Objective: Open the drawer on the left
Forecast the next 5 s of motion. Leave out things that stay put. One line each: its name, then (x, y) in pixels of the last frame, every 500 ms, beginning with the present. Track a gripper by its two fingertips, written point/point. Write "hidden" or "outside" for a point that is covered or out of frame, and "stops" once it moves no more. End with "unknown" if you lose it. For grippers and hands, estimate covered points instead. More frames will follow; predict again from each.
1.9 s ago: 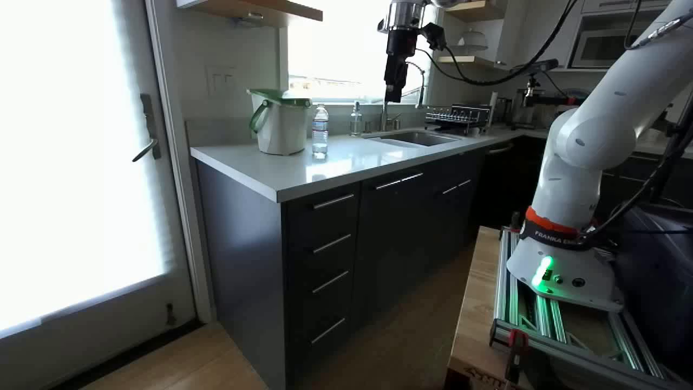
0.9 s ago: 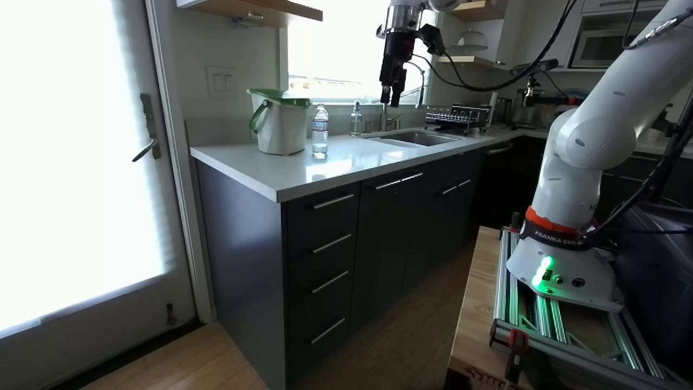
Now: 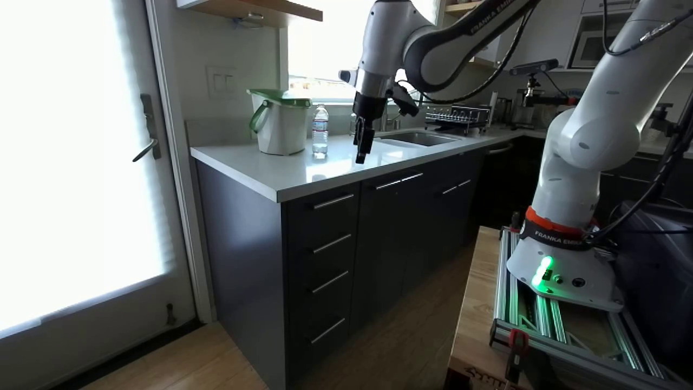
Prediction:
gripper: (356, 144)/(359, 161) (362, 152)/(368, 171) (352, 158)/(361, 179) (349, 168)/(365, 190) (349, 171)/(366, 193) (347, 172)/(364, 194) (339, 179)/(357, 200) (338, 189)/(355, 210) (337, 189)/(353, 211) stops

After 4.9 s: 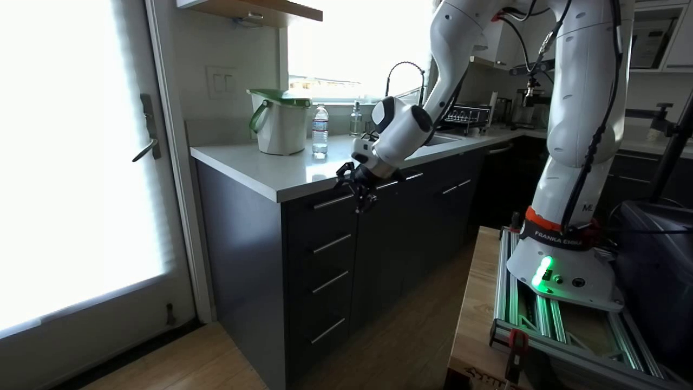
dark drawer with silver handle: (325, 208) (325, 208) (325, 208) (325, 208) (325, 208) (325, 209) (327, 210) (332, 213) (342, 219) (352, 225) (362, 231)
gripper: (335, 190)/(350, 213) (334, 195)/(348, 219) (332, 196)/(345, 220) (329, 196)/(342, 220) (326, 202)/(333, 213) (326, 203)/(329, 207) (329, 205)/(332, 209) (334, 208)/(337, 212) (360, 222)/(365, 226) (379, 229)/(397, 239) (414, 234)/(448, 243)

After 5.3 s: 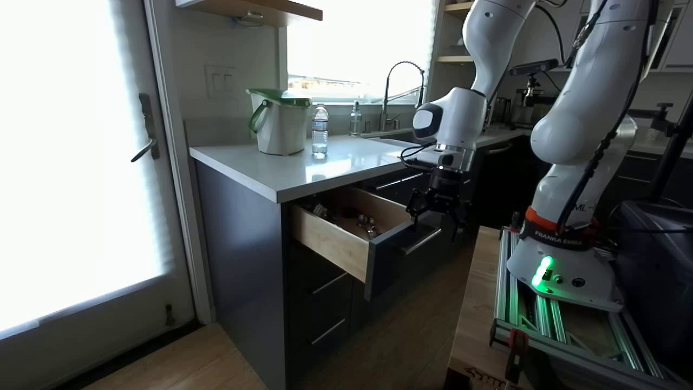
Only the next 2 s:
gripper: (415, 232)/(450, 241) (420, 218)/(455, 227) (419, 190)/(452, 196) (398, 169)/(420, 177) (387, 146)/(401, 155)

